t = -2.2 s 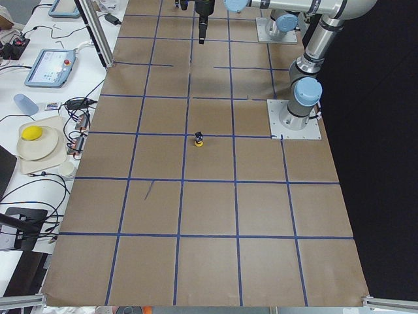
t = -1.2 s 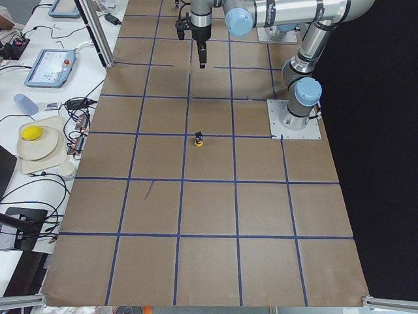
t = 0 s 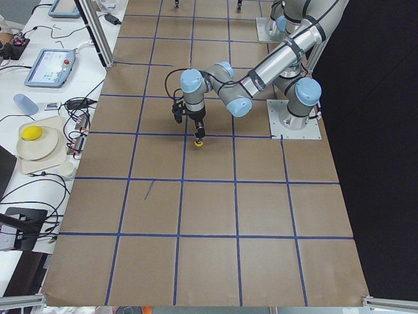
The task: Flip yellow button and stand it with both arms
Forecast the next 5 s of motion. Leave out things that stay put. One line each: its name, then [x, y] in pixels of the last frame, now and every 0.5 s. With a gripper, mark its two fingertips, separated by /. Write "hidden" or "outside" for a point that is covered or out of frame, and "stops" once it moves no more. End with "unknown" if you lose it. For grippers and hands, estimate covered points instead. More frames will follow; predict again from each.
yellow push button with black body: [199, 139] [199, 139] [197, 133] [195, 125] [194, 118] [195, 83] [196, 45] [198, 7] hidden hidden hidden
robot gripper: [201, 137]/[201, 128] [204, 142]/[199, 134] [202, 136]/[198, 130] [199, 128]/[196, 123] [196, 119]/[194, 116] [196, 84]/[196, 81] [196, 45]/[198, 44] [197, 7]/[200, 6] [197, 3]/[200, 3] [198, 1]/[201, 1] outside

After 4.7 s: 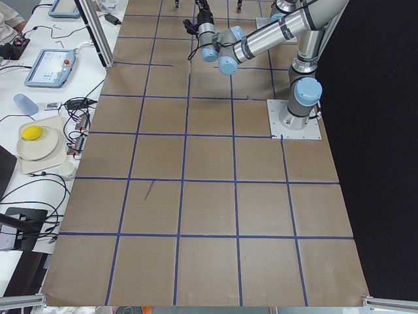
robot gripper: [198, 1]/[201, 0] outside outside outside outside outside outside outside outside [190, 22]/[191, 16] [196, 29]/[197, 23]

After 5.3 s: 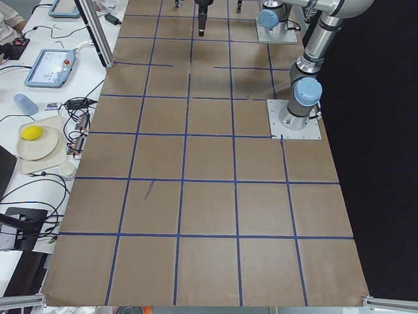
robot gripper: [201, 36]/[202, 29] [202, 39]/[203, 33] [203, 43]/[204, 36] stops

